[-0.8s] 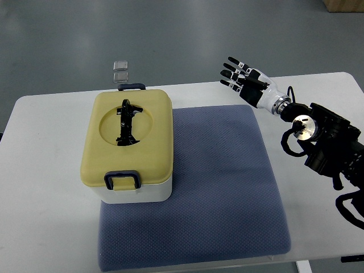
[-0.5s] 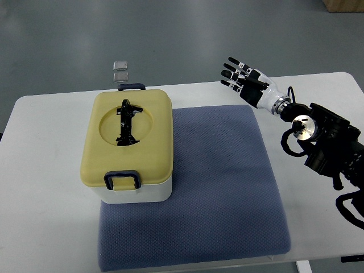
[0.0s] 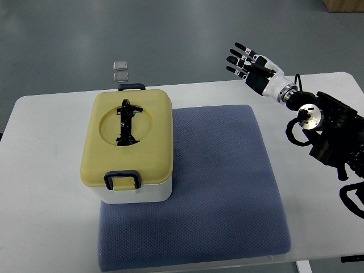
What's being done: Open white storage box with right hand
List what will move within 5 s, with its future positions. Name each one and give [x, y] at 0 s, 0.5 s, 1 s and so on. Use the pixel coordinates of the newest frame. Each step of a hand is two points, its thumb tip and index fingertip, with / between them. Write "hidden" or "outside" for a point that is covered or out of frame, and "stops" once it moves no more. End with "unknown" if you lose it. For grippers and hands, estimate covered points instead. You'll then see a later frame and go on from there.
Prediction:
white five-fingered robot hand: [243, 67]/[227, 68] [214, 52]/[219, 47] [192, 74]/[175, 69] [170, 95]/[131, 91] [147, 116]/[87, 113] [147, 117]/[88, 113] [146, 118]/[90, 112] [144, 119]/[92, 113] [139, 120]/[99, 117] [134, 117]/[115, 122] [129, 110]/[110, 112]

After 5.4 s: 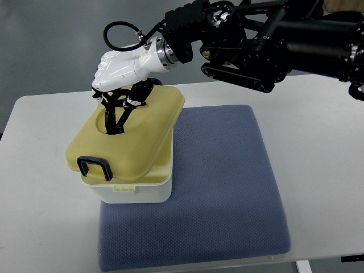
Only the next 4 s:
yellow lid with black handle: [126, 131] [131, 110] [178, 80] [233, 95] [247, 128] [236, 150] [235, 159] stops
white five-fingered robot hand: [125, 105]/[106, 105] [140, 79]/[121, 78] [191, 46]/[172, 45] [247, 68]/[231, 66] [261, 107]/[247, 105] [251, 130]/[232, 123] [254, 137]/[211, 113] [240, 78]/[228, 66] [231, 42]/[239, 38]

